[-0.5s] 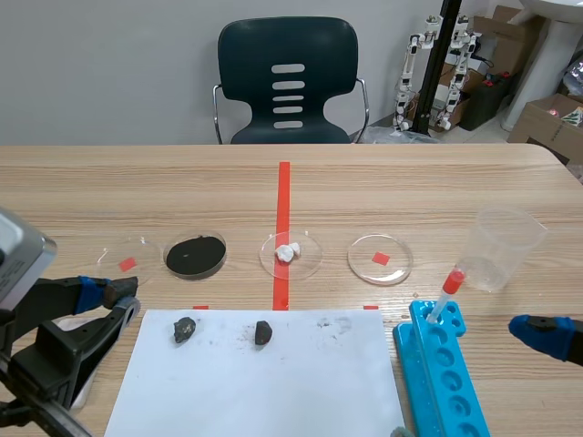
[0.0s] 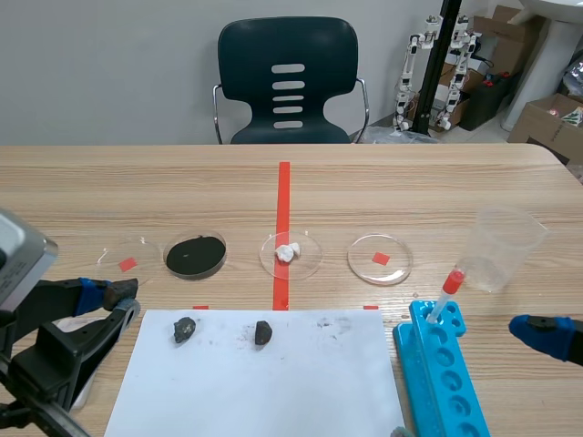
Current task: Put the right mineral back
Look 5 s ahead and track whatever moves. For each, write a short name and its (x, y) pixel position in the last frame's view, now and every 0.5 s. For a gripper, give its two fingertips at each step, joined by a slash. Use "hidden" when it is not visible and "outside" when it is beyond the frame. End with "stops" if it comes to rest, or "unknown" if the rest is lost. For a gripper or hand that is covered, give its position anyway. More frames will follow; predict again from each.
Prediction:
robot's left gripper: (114, 297)/(124, 303) (114, 300)/(124, 307) (211, 324)/(220, 330) (301, 306)/(309, 312) (350, 276)/(357, 281) (352, 296)/(359, 300) (343, 307)/(350, 311) (336, 314)/(344, 319) (311, 296)/(370, 335) (310, 271)/(370, 311) (309, 271)/(369, 312)

